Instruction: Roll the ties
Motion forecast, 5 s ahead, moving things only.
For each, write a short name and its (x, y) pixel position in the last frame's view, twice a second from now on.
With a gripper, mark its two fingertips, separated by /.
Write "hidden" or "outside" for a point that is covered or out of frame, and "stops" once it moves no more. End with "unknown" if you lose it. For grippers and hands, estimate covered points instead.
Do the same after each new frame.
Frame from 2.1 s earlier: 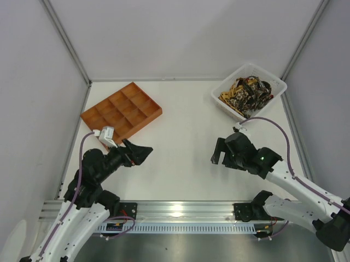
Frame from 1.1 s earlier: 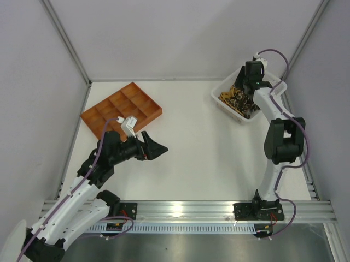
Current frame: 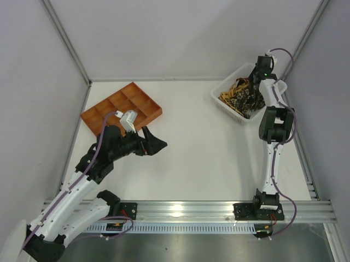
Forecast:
brown floral tie: (251, 95) (250, 73) (228, 74) (208, 116) (215, 125) (224, 126) (236, 120) (233, 137) (211, 169) (197, 170) (194, 166)
robot's left gripper: (154, 143)/(166, 143) (157, 141)/(168, 144) (153, 136)/(164, 139) (148, 126)/(158, 135) (182, 136)/(191, 152) (205, 144)/(212, 161) (222, 156)/(222, 156) (211, 167)/(211, 167) (175, 189)/(175, 189) (164, 178)/(164, 178) (161, 175)/(161, 175)
robot's right gripper: (252, 80)/(252, 80) (256, 21)/(256, 21) (239, 10)/(239, 10) (213, 75)/(213, 75) (216, 83)/(216, 83) (223, 87)/(223, 87) (237, 79)/(237, 79) (264, 80)/(264, 80) (222, 133)/(228, 134) (213, 140)/(230, 144) (231, 150)/(243, 155)

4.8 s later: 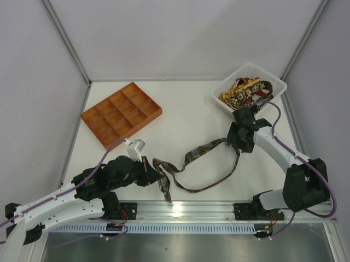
brown floral tie: (194, 166) (193, 165) (196, 156) (203, 161) (215, 175) (216, 184) (216, 183) (216, 183) (216, 182) (212, 180) (208, 179)
robot's left gripper: (162, 175)/(162, 175) (159, 175)/(159, 175) (151, 172)/(151, 172) (145, 183)/(145, 183) (158, 202)/(158, 202) (164, 212)/(164, 211) (165, 196)/(175, 198) (183, 187)/(183, 187) (187, 198)/(187, 198) (184, 185)/(184, 185) (176, 169)/(180, 170)
robot's right gripper: (229, 146)/(242, 151) (237, 155)/(243, 158) (253, 137)/(253, 137) (276, 132)/(276, 132) (282, 152)/(282, 152) (283, 158)/(283, 158) (279, 149)/(293, 155) (261, 131)/(277, 136) (220, 153)/(220, 153) (209, 177)/(209, 177) (196, 175)/(200, 175)

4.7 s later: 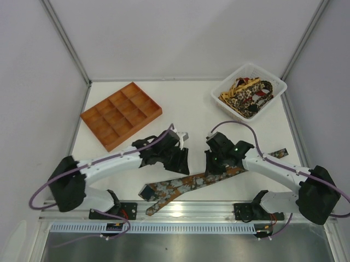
brown floral tie: (208, 179) (208, 179) (208, 178) (209, 175) (211, 171) stops
robot's left gripper: (182, 172)/(189, 173) (165, 165)/(165, 165) (161, 173)/(161, 173) (161, 174)/(161, 174) (159, 173)/(159, 173) (158, 167)/(158, 167) (161, 168)/(161, 168) stops
robot's right gripper: (205, 176)/(205, 176) (181, 192)/(181, 192) (167, 203)/(167, 203) (163, 198)/(163, 198) (167, 188)/(167, 188) (168, 195)/(168, 195) (163, 183)/(163, 183) (161, 188)/(161, 188) (158, 197)/(158, 197) (157, 183)/(157, 183) (165, 179)/(165, 179)

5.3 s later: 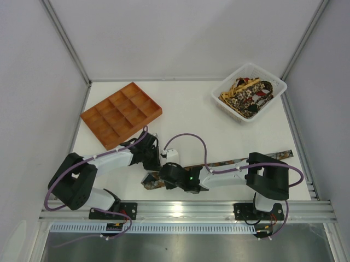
brown floral tie: (211, 169) (211, 169) (211, 169) (211, 169) (210, 168) (204, 167) (189, 167) stops
robot's left gripper: (161, 170)/(161, 170) (161, 171)/(161, 171) (154, 171)/(154, 171) (171, 168)/(171, 168) (188, 179)/(188, 179) (181, 176)/(181, 176) (154, 174)/(154, 174) (180, 162)/(180, 162) (210, 149)/(210, 149) (216, 154)/(216, 154) (215, 158)/(215, 158)
robot's right gripper: (165, 180)/(165, 180) (163, 179)/(163, 179) (169, 173)/(169, 173) (220, 149)/(220, 149) (229, 161)/(229, 161) (219, 162)/(219, 162) (206, 162)/(206, 162) (254, 147)/(254, 147) (250, 154)/(250, 154) (232, 175)/(232, 175) (227, 173)/(227, 173)

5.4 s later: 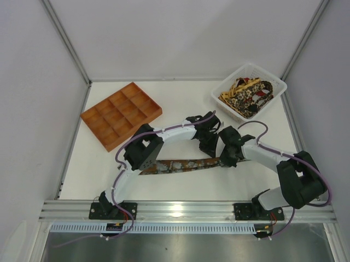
brown floral tie: (187, 166) (187, 166) (187, 166) (187, 166) (182, 167) (174, 167) (168, 166) stops
robot's left gripper: (214, 157)/(214, 157) (213, 142)/(213, 142) (215, 157)/(215, 157) (215, 157)/(215, 157) (205, 161)/(205, 161) (194, 161)/(194, 161) (190, 152)/(193, 152) (218, 143)/(218, 143) (227, 146)/(227, 146) (222, 146)/(222, 146) (228, 138)/(228, 138)
robot's right gripper: (223, 165)/(223, 165) (245, 155)/(245, 155) (270, 155)/(270, 155) (266, 153)/(266, 153) (263, 155)/(263, 155) (253, 153)/(253, 153) (248, 152)/(249, 153) (242, 159)/(242, 159) (236, 160)/(236, 160) (238, 156)/(238, 156) (247, 141)/(256, 148)

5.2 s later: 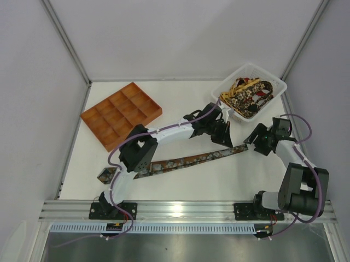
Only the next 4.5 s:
brown floral tie: (168, 165) (168, 165) (166, 165) (161, 166) (154, 166) stops
robot's left gripper: (232, 147)/(232, 147) (233, 153)/(233, 153) (215, 163)/(215, 163) (192, 170)/(192, 170) (181, 168)/(181, 168) (212, 157)/(212, 157) (218, 155)/(218, 155) (216, 158)/(216, 158) stops
robot's right gripper: (245, 141)/(254, 148) (242, 141)/(251, 147) (239, 140)/(247, 145) (238, 144)/(244, 148) (231, 149)/(238, 154) (232, 147)/(242, 154) (231, 149)/(240, 156) (229, 149)/(237, 155) (226, 150)/(233, 155) (227, 151)/(232, 154)

